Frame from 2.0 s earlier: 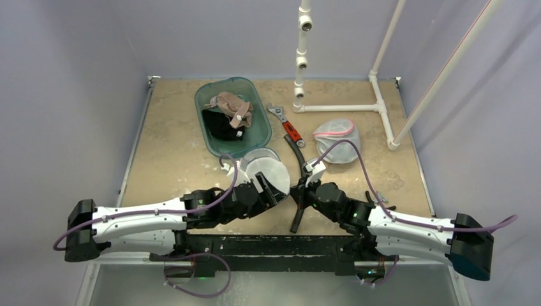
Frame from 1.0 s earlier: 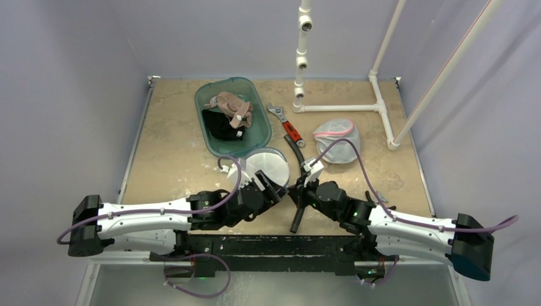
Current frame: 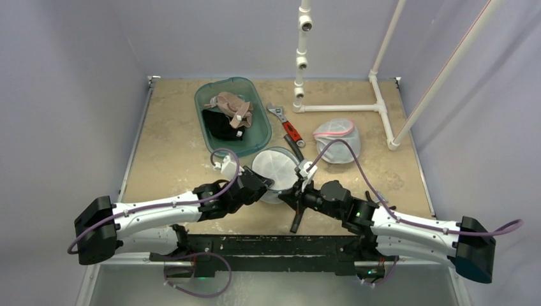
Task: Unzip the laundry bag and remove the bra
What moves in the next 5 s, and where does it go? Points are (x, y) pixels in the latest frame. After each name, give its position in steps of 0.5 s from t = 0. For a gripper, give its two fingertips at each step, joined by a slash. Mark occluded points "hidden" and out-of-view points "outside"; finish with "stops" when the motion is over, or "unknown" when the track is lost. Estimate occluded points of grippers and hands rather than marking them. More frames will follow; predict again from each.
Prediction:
robot's left gripper: (270, 182)/(272, 180) (265, 175)/(266, 174) (261, 176)/(262, 175) (261, 177)/(263, 176) (247, 180)/(261, 174) (234, 171)/(249, 167) (242, 167)/(253, 164) (241, 168)/(252, 166) (248, 167)/(249, 167) (253, 161)/(255, 161) (260, 163)/(261, 164)
robot's right gripper: (278, 195)/(278, 195) (278, 187)/(278, 187) (284, 188)/(284, 188) (279, 191)/(295, 181) (284, 185)/(301, 178) (285, 185)/(301, 178) (288, 188)/(303, 180) (288, 188)/(303, 181) (288, 188)/(303, 181) (289, 185)/(306, 178) (291, 164)/(308, 159)

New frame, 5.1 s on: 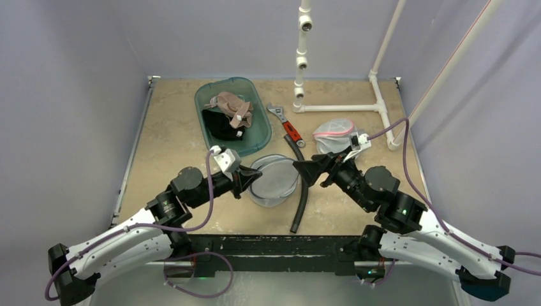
white mesh laundry bag with grey zipper: (273, 180) (273, 182) (273, 182) (275, 182) (271, 184) (270, 210) (268, 212) (262, 208) stops
black bra: hidden (270, 176) (270, 176) (270, 176) (270, 182) (269, 183) (267, 183) (258, 181) stops
robot's left gripper: (261, 171)/(262, 172) (265, 179)/(265, 181) (265, 181)/(265, 183) (247, 165)/(257, 172) (245, 177)/(256, 179) (247, 178)/(252, 179) (247, 177)/(248, 177) (239, 177)/(240, 177) (235, 178)/(236, 177) (234, 157)/(245, 159) (263, 172)/(269, 177)
robot's right gripper: (294, 161)/(311, 155) (282, 177)/(296, 162) (279, 179)/(282, 173) (281, 180)/(281, 180) (274, 201)/(274, 201) (271, 238)/(270, 225) (279, 197)/(289, 187) (281, 180)/(293, 177) (283, 177)/(285, 177) stops

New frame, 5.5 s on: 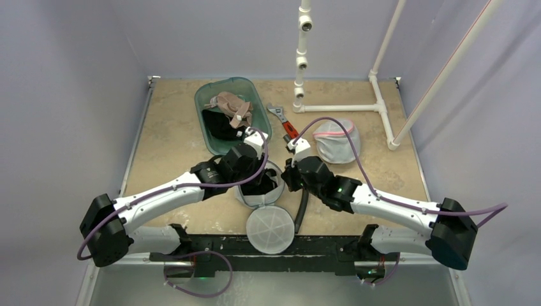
black bra: (258, 182) (258, 183) (258, 183) (257, 182) (257, 180) (258, 178) (259, 179) (259, 179) (262, 177) (264, 173) (266, 168)
robot's left gripper: (253, 166)/(263, 171) (252, 171)/(263, 176) (256, 172)/(261, 174) (257, 170)/(258, 170) (259, 166)/(260, 166) (260, 162)/(261, 162) (263, 159)/(263, 160) (263, 159)/(264, 159) (254, 151)/(264, 156) (241, 144)/(254, 149) (227, 138)/(242, 143)
robot's right gripper: (282, 174)/(282, 174) (281, 175)/(281, 175) (280, 176)/(280, 176) (280, 175)/(280, 175) (281, 173)/(281, 173) (279, 172)/(292, 167) (270, 177)/(281, 167) (264, 180)/(269, 176) (272, 173)/(272, 173) (273, 164)/(273, 164) (277, 153)/(277, 153)

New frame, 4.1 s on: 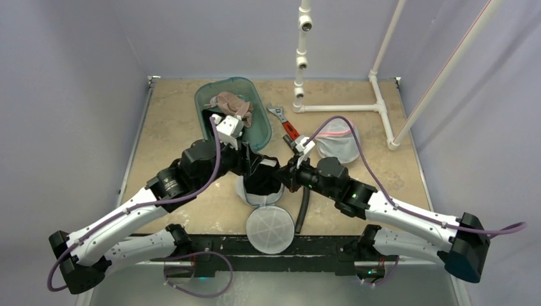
black bra: (262, 177) (265, 172) (267, 167) (270, 157) (269, 154) (266, 155) (262, 145) (262, 138) (271, 138) (275, 149) (277, 154)
robot's left gripper: (252, 150)/(263, 155) (238, 142)/(252, 147) (224, 137)/(239, 142) (231, 141)/(245, 151) (242, 154)/(251, 176) (263, 171)/(265, 186) (254, 173)/(255, 175) (246, 151)/(247, 152) (259, 172)/(260, 176) (247, 148)/(259, 176) (248, 145)/(263, 173)
robot's right gripper: (273, 172)/(273, 172) (274, 161)/(274, 161) (278, 150)/(278, 150) (283, 133)/(283, 133) (284, 125)/(284, 125) (276, 128)/(276, 128) (280, 122)/(280, 122) (277, 127)/(277, 127) (289, 118)/(289, 118) (290, 126)/(290, 126) (288, 125)/(288, 125)

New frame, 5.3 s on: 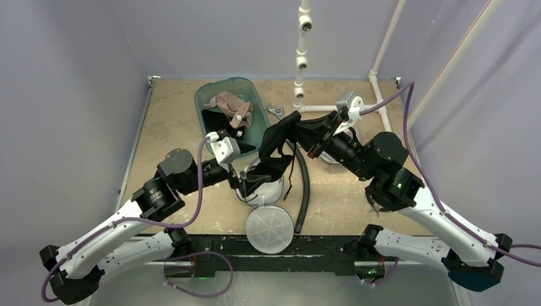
black bra: (276, 150) (274, 149) (270, 137) (266, 110) (257, 84) (242, 64) (237, 42) (217, 32) (223, 32) (220, 27) (229, 35)
robot's left gripper: (257, 147)/(271, 175) (269, 147)/(275, 158) (268, 135)/(269, 136) (265, 87)/(267, 88) (251, 59)/(253, 60) (231, 29)/(233, 30) (221, 12)/(223, 13) (211, 12)/(213, 12) (220, 13)/(221, 13) outside (228, 13)/(229, 12)
robot's right gripper: (287, 122)/(287, 122) (285, 123)/(285, 123) (283, 131)/(296, 117) (289, 142)/(309, 119) (299, 149)/(319, 126) (306, 147)/(328, 130) (298, 155)/(318, 140) (285, 164)/(303, 149) stops

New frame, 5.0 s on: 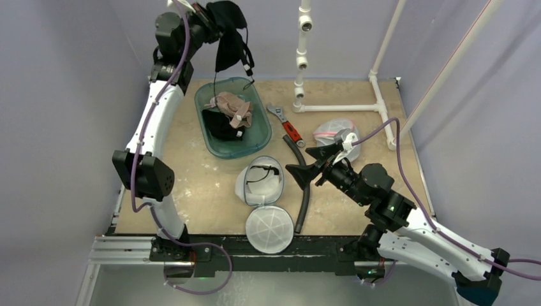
black bra: (230, 35) (237, 57) (246, 59) (229, 83) (224, 85) (224, 81) (225, 76) (228, 83) (234, 100) (235, 115) (232, 118)
robot's left gripper: (230, 17)/(230, 16) (239, 43)/(240, 43) (245, 34)/(246, 34) (234, 76)/(235, 75) (230, 63)/(230, 62) (223, 35)/(224, 34) (227, 41)/(228, 41) (238, 64)/(239, 63) (244, 81)/(245, 81) (234, 104)/(239, 100) (220, 108)/(231, 102)

